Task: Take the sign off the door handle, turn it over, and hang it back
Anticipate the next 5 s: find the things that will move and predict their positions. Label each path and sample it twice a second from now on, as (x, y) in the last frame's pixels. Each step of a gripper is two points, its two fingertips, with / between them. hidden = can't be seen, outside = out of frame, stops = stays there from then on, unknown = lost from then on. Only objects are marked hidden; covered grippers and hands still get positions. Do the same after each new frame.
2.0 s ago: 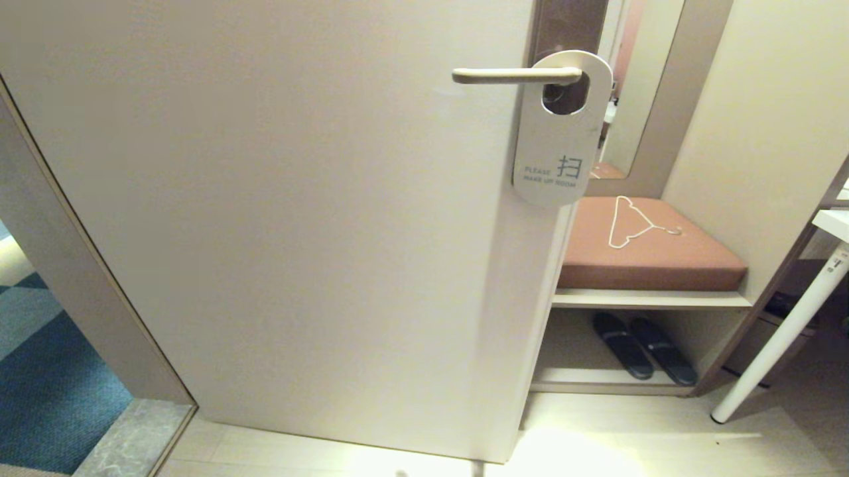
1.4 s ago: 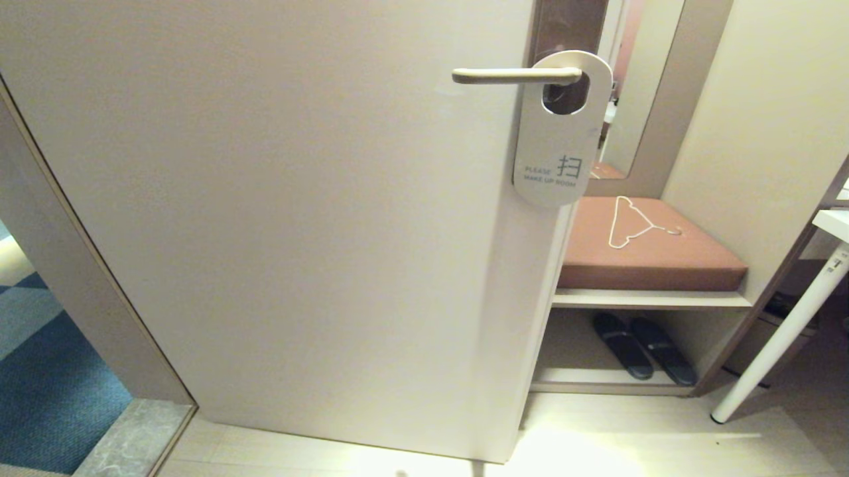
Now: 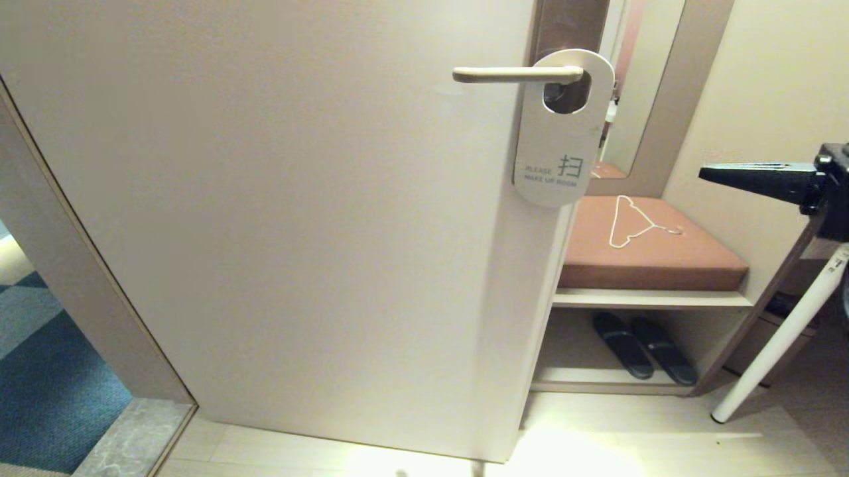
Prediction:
robot's right gripper: (700, 168)/(700, 168) (662, 183)/(662, 183) (628, 171)/(628, 170) (613, 170)/(617, 159) (601, 174)/(610, 155) (585, 175)/(595, 154) (571, 169)/(579, 149) (562, 163)/(568, 144) (549, 166)/(556, 147) (540, 164)/(548, 145) (531, 167)/(539, 148)

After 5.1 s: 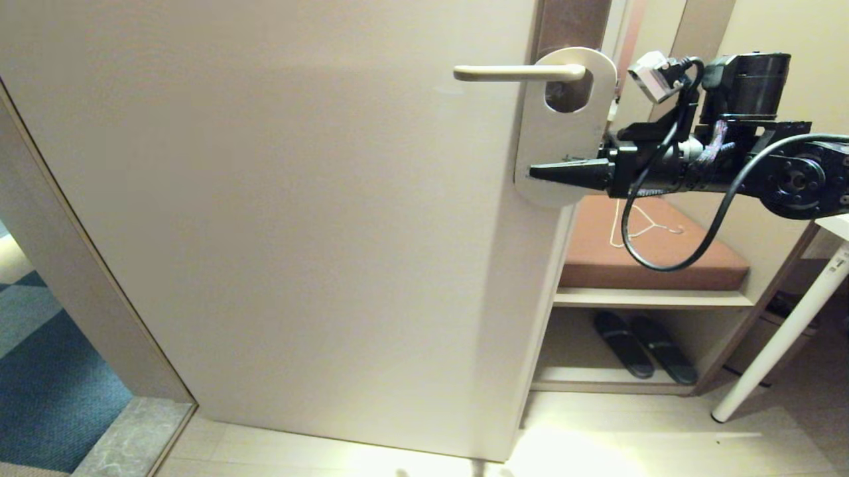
white door hanger sign: (562, 127) (562, 127) (561, 121) (552, 111) (552, 107) (535, 103) (514, 103) (494, 105) (479, 111) (485, 99) (470, 99)
robot's right gripper: (531, 167)/(539, 148) (528, 166)/(537, 147) (530, 159)/(533, 151) (532, 149)/(532, 148) (532, 147)/(532, 147) (514, 144)/(514, 143) (495, 138)/(496, 138) (471, 139)/(472, 139) (452, 141)/(454, 141) (462, 136)/(463, 135) (469, 138)/(471, 138)

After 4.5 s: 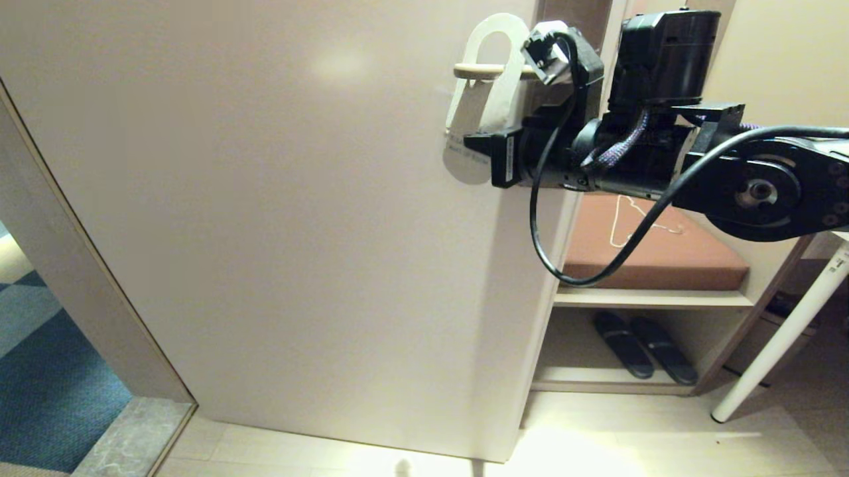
white door hanger sign: (486, 98) (469, 99) (452, 99) (435, 101) (417, 112) (396, 118) (371, 103) (357, 79) (347, 64) (363, 76) (392, 82)
robot's left gripper: outside outside outside outside outside outside outside (185, 216)/(185, 217) (285, 204)/(286, 204) (281, 204)/(281, 204) (288, 198)/(288, 199)
robot's right gripper: (463, 135)/(464, 135) (470, 139)/(471, 139) (455, 129)/(456, 129) (430, 136)/(431, 136) (400, 150)/(402, 149) (391, 166)/(393, 165) (363, 163)/(365, 162) (338, 125)/(340, 125) (328, 134)/(330, 133) (349, 149)/(350, 148) (377, 149)/(378, 148)

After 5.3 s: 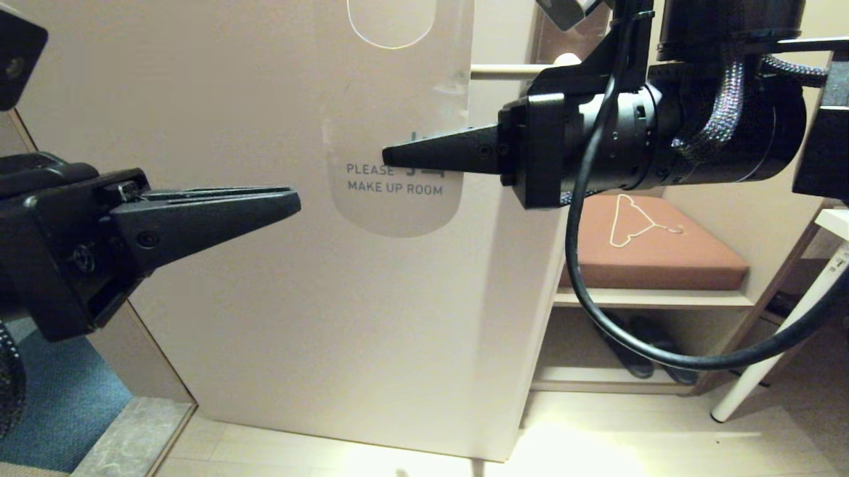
white door hanger sign: (393, 78) (392, 80) (395, 64) (372, 70) (345, 79) (318, 87) (309, 84) (305, 78) (300, 73) (292, 78) (282, 83)
robot's left gripper: (292, 200)/(296, 207) (297, 192)/(316, 223) (312, 205)/(337, 245) (314, 211)/(337, 251) (314, 208)/(337, 250) (326, 217)/(348, 267) (331, 219)/(354, 274) (336, 222)/(359, 281) (336, 226)/(359, 287) (336, 229)/(358, 290) (337, 233)/(359, 297)
robot's right gripper: (379, 146)/(380, 146) (376, 148)/(377, 148) (378, 135)/(380, 135) (366, 131)/(366, 130) (323, 162)/(324, 161) (295, 172)/(297, 171) (290, 173)/(292, 172) (289, 181)/(291, 180) (277, 160)/(279, 159) (268, 166)/(271, 165) (259, 174)/(261, 173)

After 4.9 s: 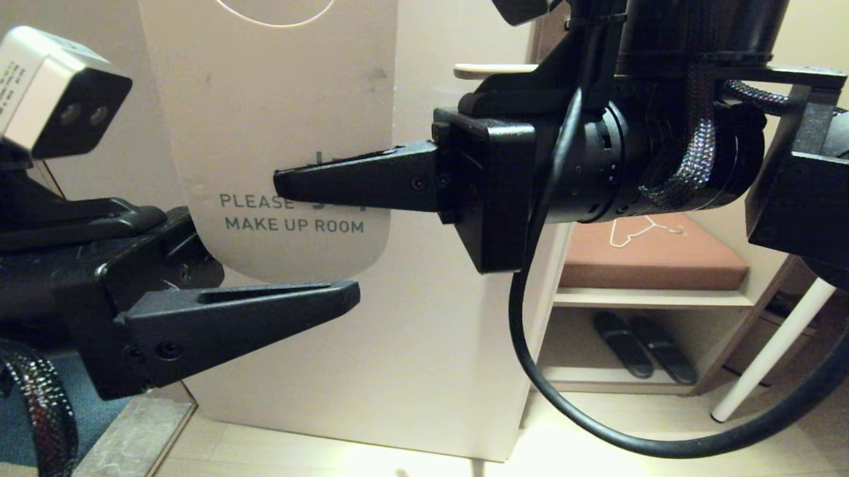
white door hanger sign: (283, 82) (276, 85) (283, 81) (281, 82) (280, 84) (284, 85) (287, 86) (282, 92) (265, 86) (230, 83) (171, 93)
robot's left gripper: (337, 233)/(359, 297) (340, 245)/(351, 276) (343, 258)/(344, 260) (342, 260)/(343, 261) (338, 262)/(338, 263) (337, 262)/(338, 264) (341, 266)/(341, 268) (339, 272)/(340, 274) (327, 270)/(327, 272) (304, 268)/(304, 270) (269, 279)/(269, 281)
robot's right gripper: (261, 174)/(263, 172) (255, 178)/(257, 177) (255, 179)/(257, 178) (255, 181)/(257, 180) (254, 183)/(257, 182) (248, 197)/(250, 196) (206, 226)/(258, 186) (188, 226)/(276, 164) (290, 166)/(347, 130) (427, 127)/(443, 108) (505, 122)/(525, 108)

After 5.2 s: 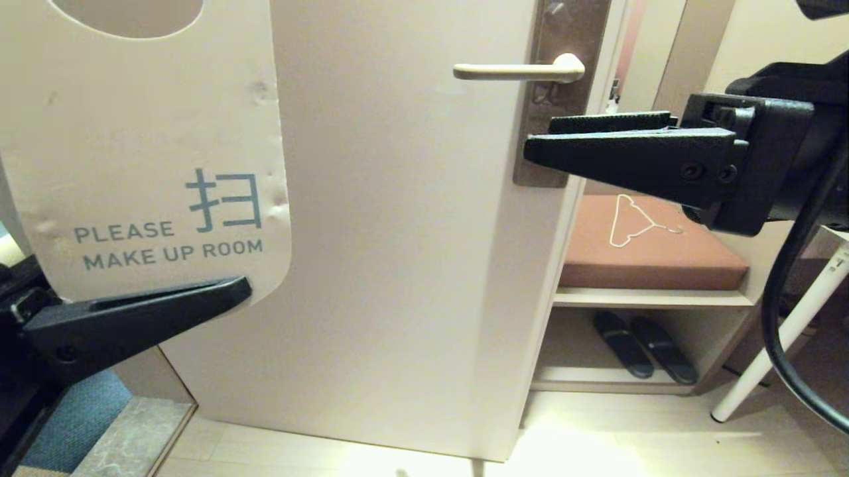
white door hanger sign: (143, 99) (94, 130) (89, 159) (89, 178) (79, 181) (66, 177) (60, 168) (131, 99) (213, 85) (295, 76) (348, 74)
robot's left gripper: (248, 286)/(248, 289) (205, 295)/(205, 297) (196, 309)/(198, 311) (191, 315)/(193, 317) (181, 315)/(183, 317) (175, 314)/(176, 316) (167, 299)/(168, 300) (208, 234)/(210, 235) (278, 168)/(280, 168) (336, 152)/(338, 152) (375, 163)/(377, 164)
robot's right gripper: (523, 133)/(550, 117) (582, 157)/(604, 148) (669, 199)/(671, 199) (754, 293)/(755, 292) (813, 390)/(815, 390) outside outside outside stops

